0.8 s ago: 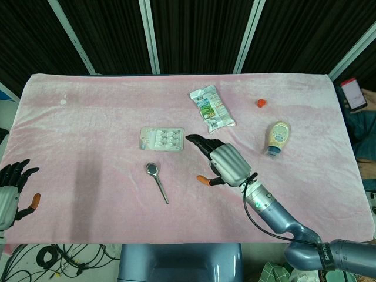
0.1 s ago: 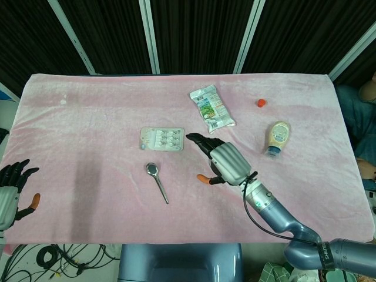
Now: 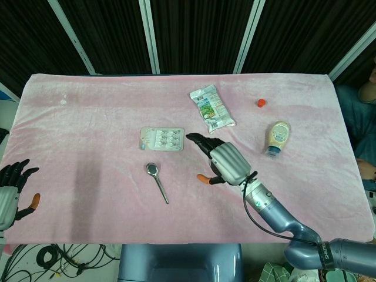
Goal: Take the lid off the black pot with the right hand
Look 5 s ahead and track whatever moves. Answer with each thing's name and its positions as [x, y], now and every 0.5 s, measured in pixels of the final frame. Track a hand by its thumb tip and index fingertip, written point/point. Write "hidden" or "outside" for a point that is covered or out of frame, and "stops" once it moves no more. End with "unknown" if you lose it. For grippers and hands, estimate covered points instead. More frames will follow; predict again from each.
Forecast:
black pot lid: hidden hidden hidden [225, 160] [225, 160] [225, 160] [225, 160] [225, 160] [224, 160] [223, 159] [239, 164]
right robot hand: [197, 175]/[186, 136] [202, 173]/[192, 133] [220, 164]/[212, 136] [230, 162]/[225, 142] [229, 165]/[226, 150] [228, 163]/[227, 151] [225, 164]/[225, 153] [225, 163]/[225, 154] [224, 162]/[224, 156] [222, 159]/[222, 155] [238, 165]/[238, 160]

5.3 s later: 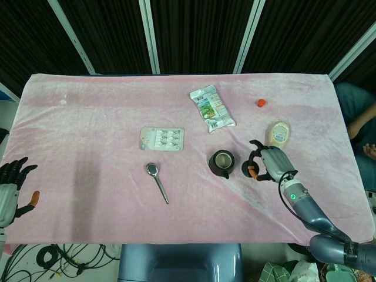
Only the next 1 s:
black pot lid: [250, 169] [252, 176] [252, 180]
right robot hand: [250, 170]/[250, 164] [251, 177]/[251, 172] [253, 184]/[250, 165]

